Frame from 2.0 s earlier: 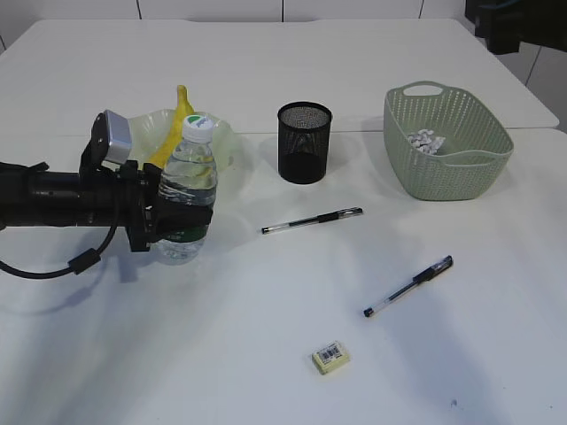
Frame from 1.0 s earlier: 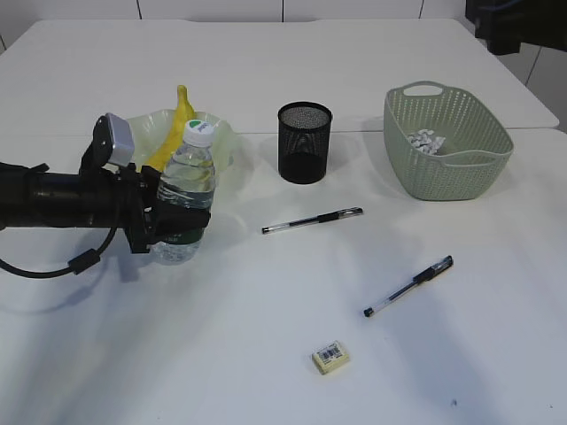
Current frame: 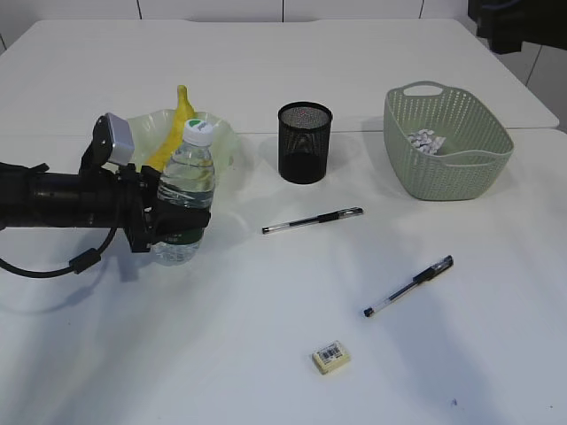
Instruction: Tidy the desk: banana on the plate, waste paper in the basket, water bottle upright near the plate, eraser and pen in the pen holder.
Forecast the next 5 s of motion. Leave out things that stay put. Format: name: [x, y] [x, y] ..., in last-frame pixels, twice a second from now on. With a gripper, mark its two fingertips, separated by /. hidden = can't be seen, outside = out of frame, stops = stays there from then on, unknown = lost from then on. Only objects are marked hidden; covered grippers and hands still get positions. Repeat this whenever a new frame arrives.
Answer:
robot's right gripper: [474, 7]/outside [475, 7]/outside [477, 6]/outside [481, 3]/outside [481, 3]/outside [481, 3]/outside [482, 2]/outside [482, 2]/outside [482, 2]/outside outside outside

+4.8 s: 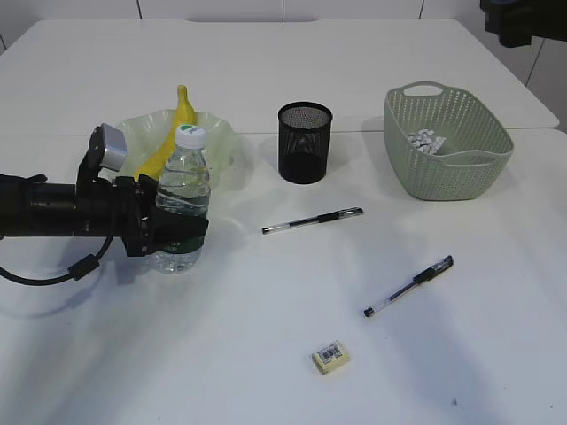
robot's left gripper: [196, 201]/[204, 220] [196, 201]/[205, 221] [196, 202]/[205, 221] [195, 202]/[205, 221] [195, 199]/[205, 217] [195, 199]/[205, 217] [194, 199]/[204, 217] [193, 194]/[203, 212] [193, 193]/[204, 211] [193, 182]/[203, 200] [192, 175]/[203, 193]

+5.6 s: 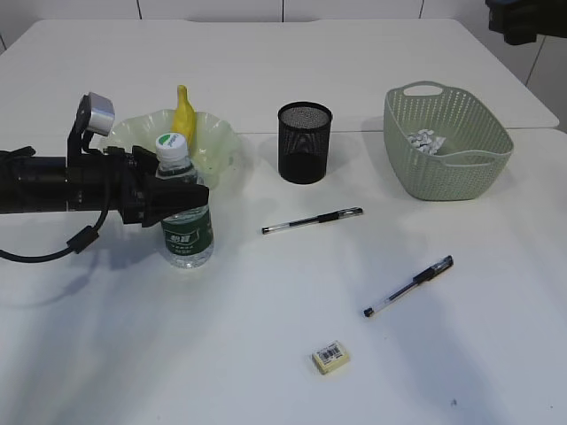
robot's left gripper: [191, 172]/[203, 191] [191, 161]/[203, 180] [189, 145]/[201, 163] [185, 125]/[198, 143] [177, 86]/[190, 106] [140, 15]/[163, 37] outside outside outside outside outside
robot's right gripper: outside outside outside outside outside outside [485, 12]/[549, 3] [477, 13]/[541, 6] [482, 5]/outside outside outside

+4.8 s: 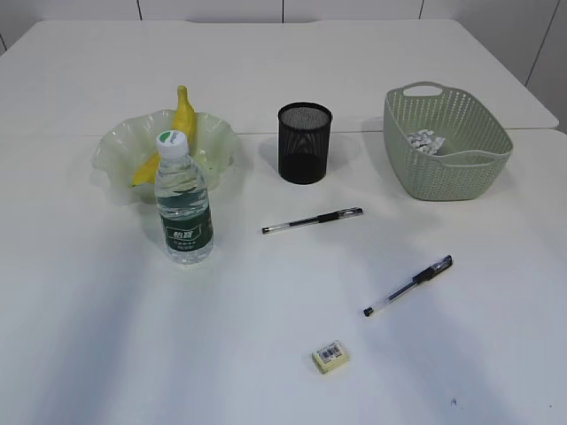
robot's right gripper: outside outside [507, 25]/outside [478, 88]/[543, 72] [466, 114]/[528, 96] [454, 165]/[512, 144] [450, 165]/[508, 144] [434, 225]/[486, 202] [428, 228]/[479, 205] [434, 268]/[484, 244] [434, 267]/[484, 243]

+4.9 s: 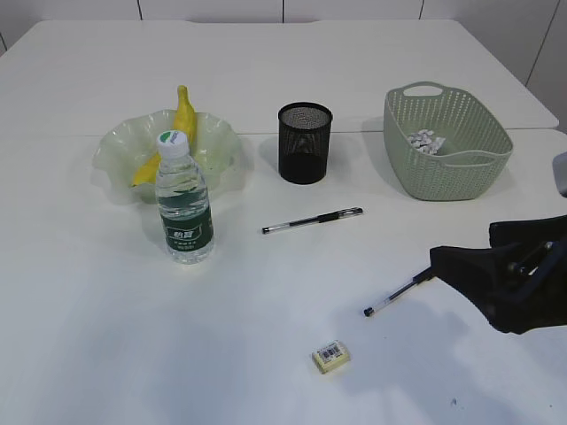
robot's right gripper: [434, 268]/[484, 244] [435, 267]/[484, 243] [434, 267]/[484, 243] [428, 269]/[477, 244] [427, 269]/[475, 244] [427, 268]/[475, 245] [427, 268]/[475, 245] [431, 326]/[476, 294] [462, 323]/[511, 292] [453, 342]/[500, 311] [451, 346]/[497, 314]

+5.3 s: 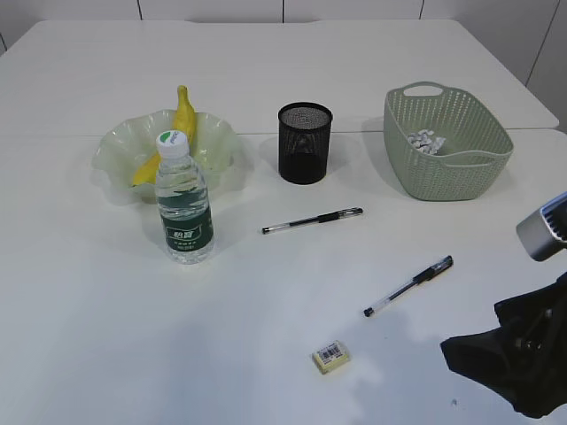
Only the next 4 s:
robot's right gripper: [453, 363]/[497, 327] [442, 345]/[485, 310] [417, 339]/[458, 306] [396, 328]/[436, 298] [389, 345]/[428, 317] [367, 329]/[405, 304] [333, 334]/[371, 305] [343, 325]/[385, 299] [326, 340]/[369, 312]

